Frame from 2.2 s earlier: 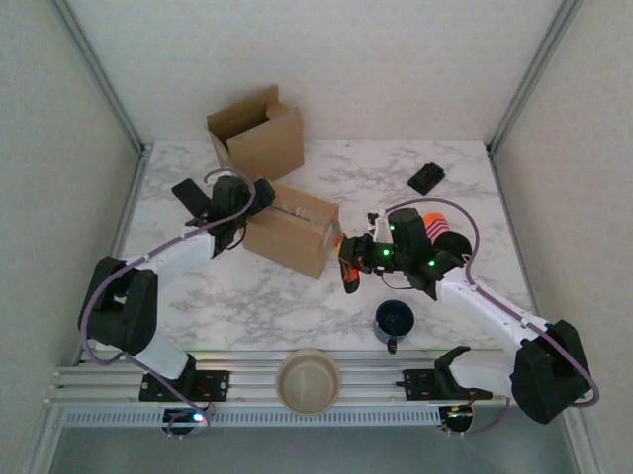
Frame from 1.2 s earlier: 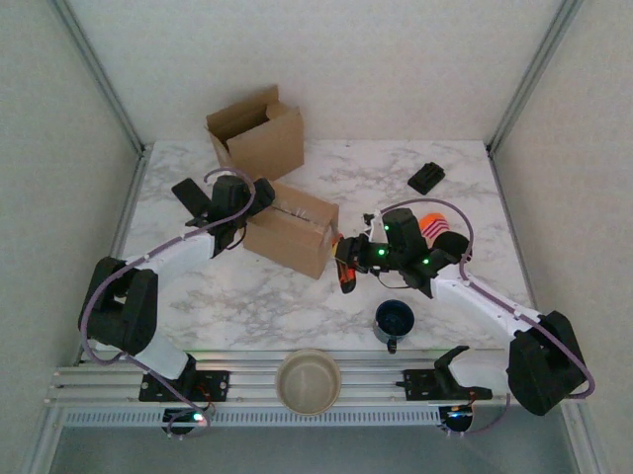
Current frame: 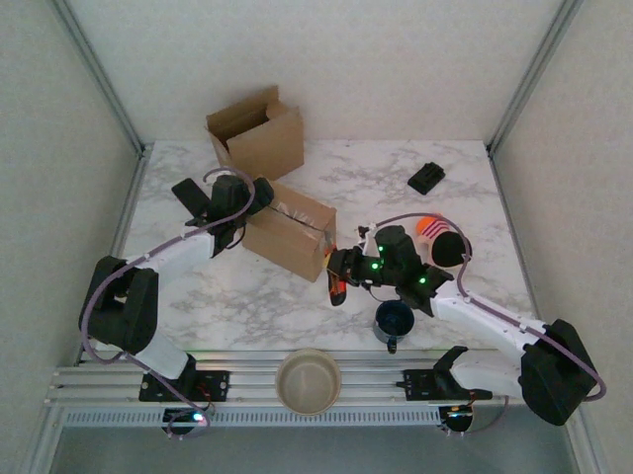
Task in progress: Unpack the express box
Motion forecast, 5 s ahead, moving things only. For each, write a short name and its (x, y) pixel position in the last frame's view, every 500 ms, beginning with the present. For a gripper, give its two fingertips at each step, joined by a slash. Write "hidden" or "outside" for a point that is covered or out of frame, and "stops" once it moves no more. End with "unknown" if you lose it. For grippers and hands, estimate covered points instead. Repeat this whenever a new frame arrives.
red and black utility knife: (335, 276) (332, 279) (328, 288) (326, 296) (328, 303) (330, 307) (326, 299) (331, 284) (336, 270) (341, 257) (348, 249)
robot's right gripper: (324, 265)/(327, 268) (321, 269)/(324, 272) (316, 278)/(319, 281) (314, 286)/(316, 288) (316, 295)/(319, 297) (319, 297)/(323, 298) (314, 293)/(317, 295) (318, 287)/(321, 289) (341, 275)/(346, 277) (333, 244)/(339, 245) (338, 232)/(343, 233)

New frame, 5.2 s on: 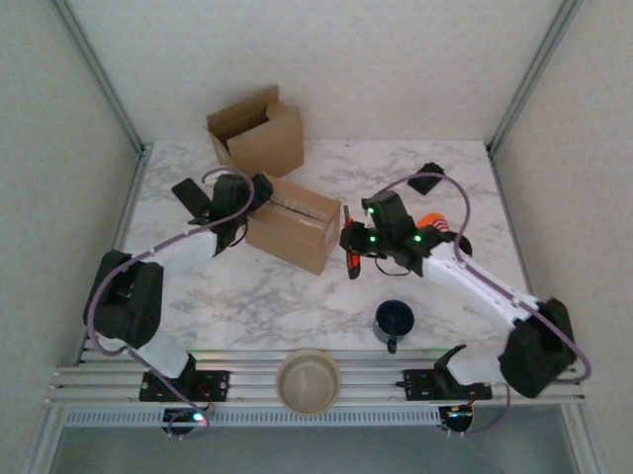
red and black utility knife: (351, 246) (349, 260) (349, 262) (348, 261) (347, 258) (346, 256) (345, 255) (339, 261) (331, 271) (327, 290) (361, 274)
robot's right gripper: (343, 240)/(348, 241) (337, 255)/(341, 257) (338, 254)/(342, 256) (337, 255)/(341, 257) (336, 251)/(340, 252) (335, 249)/(338, 251) (334, 247)/(337, 249) (330, 252)/(333, 255) (321, 260)/(324, 263) (314, 282)/(317, 285) (350, 276)/(353, 279)

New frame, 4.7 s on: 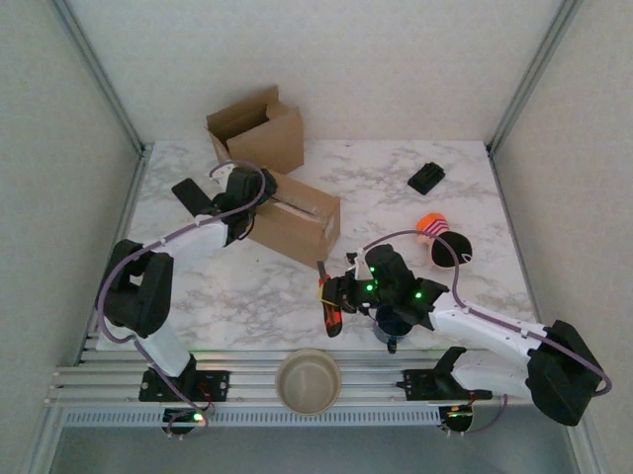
taped cardboard box: (294, 219) (296, 219) (295, 219) (295, 219) (295, 219) (295, 219) (291, 222) (286, 227) (282, 226) (280, 224) (278, 221)
red and black utility knife: (329, 303) (382, 255) (375, 248) (376, 251) (361, 249) stops
robot's left gripper: (237, 198)/(264, 180) (239, 192)/(268, 177) (230, 166)/(264, 154) (221, 189)/(255, 176) (213, 236)/(243, 221) (228, 262)/(254, 248) (224, 240)/(250, 226) (218, 239)/(245, 226) (218, 217)/(248, 203) (209, 194)/(246, 183) (237, 207)/(276, 210)
robot's right gripper: (318, 297)/(321, 299) (374, 248)/(377, 251) (367, 243)/(370, 245) (372, 248)/(377, 251) (374, 237)/(402, 251) (321, 159)/(347, 160) (305, 202)/(328, 213) (299, 204)/(325, 217) (319, 214)/(348, 226) (304, 216)/(334, 224) (295, 211)/(317, 219)

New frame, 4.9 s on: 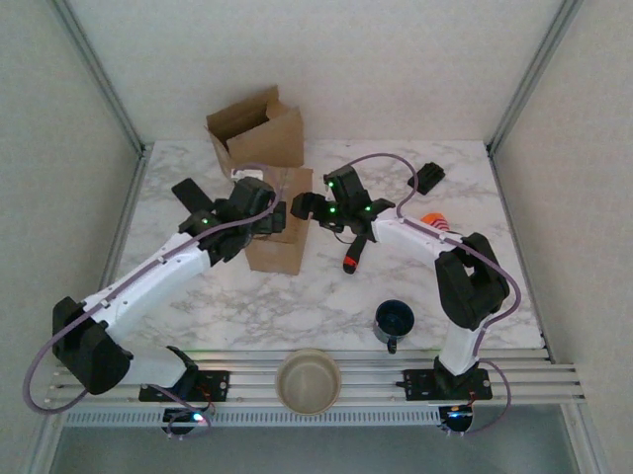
taped cardboard box: (278, 221) (278, 221) (277, 221) (277, 221) (271, 221) (272, 221) (271, 221) (273, 221) (278, 220) (286, 221) (297, 223)
robot's left gripper: (236, 206)/(275, 208) (237, 216)/(275, 222) (246, 212)/(266, 215) (255, 210)/(255, 210) (247, 214)/(247, 214) (251, 215)/(251, 215) (252, 215)/(252, 215) (254, 215)/(254, 215) (255, 215)/(255, 215) (263, 215)/(263, 215) (262, 213)/(262, 213)
robot's right gripper: (295, 210)/(317, 219) (296, 211)/(316, 220) (296, 212)/(316, 220) (295, 213)/(315, 221) (294, 215)/(314, 222) (294, 211)/(327, 212) (279, 205)/(316, 200) (270, 213)/(306, 205) (277, 210)/(308, 198) (299, 197)/(301, 196) (325, 189)/(325, 189)

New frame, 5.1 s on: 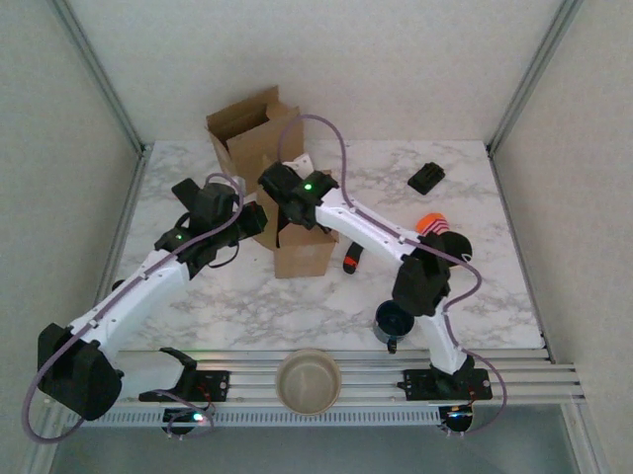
taped cardboard box: (299, 223) (302, 224) (313, 224) (321, 224) (324, 224) (326, 223) (321, 222) (317, 221) stops
brown plush lion: hidden (305, 219) (312, 220) (318, 221) (321, 221) (323, 221) (320, 221) (316, 220) stops
robot's left gripper: (262, 213)/(262, 213) (259, 216)/(259, 216) (242, 214)/(264, 208) (265, 148)/(289, 153) (289, 191)/(315, 209) (281, 195)/(297, 205) (285, 198)/(285, 198) (273, 195)/(273, 195) (280, 189)/(280, 189) (279, 191)/(279, 191) (273, 188)/(273, 188)
robot's right gripper: (330, 190)/(330, 190) (343, 190)/(343, 190) (347, 190)/(347, 190) (342, 185)/(342, 185) (339, 184)/(339, 184) (336, 187)/(336, 187) (336, 189)/(340, 187) (348, 196)/(365, 183) (319, 236)/(319, 236) (305, 217)/(305, 217) (301, 209)/(301, 209)

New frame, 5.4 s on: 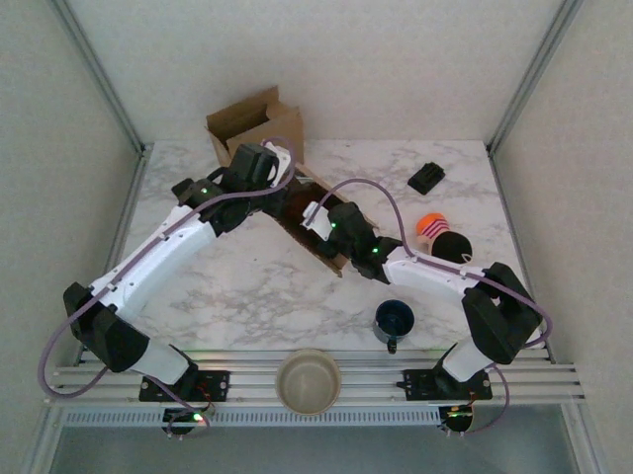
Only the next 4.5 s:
taped cardboard box: (318, 217) (324, 219) (320, 221) (317, 221) (314, 219) (305, 212) (292, 219) (286, 211) (288, 203) (288, 203)
brown plush lion: (314, 217) (319, 219) hidden hidden (314, 218) (341, 150) (371, 151) (379, 182) (377, 187) (373, 190)
robot's left gripper: (277, 187)/(277, 187) (283, 190)/(283, 190) (281, 190)/(281, 190) (275, 192)/(275, 192) (274, 190)/(274, 190) (261, 196)/(261, 196) (242, 218)/(242, 218) (231, 213)/(232, 212) (235, 193)/(242, 192) (221, 177)/(259, 169)
robot's right gripper: (320, 225)/(320, 225) (308, 205)/(311, 202) (306, 222)/(323, 204) (311, 214)/(312, 214) (315, 215)/(315, 214) (336, 159)/(336, 159) (374, 111)/(375, 111) (367, 165)/(368, 164) (367, 170)/(370, 168) (358, 172)/(387, 162)

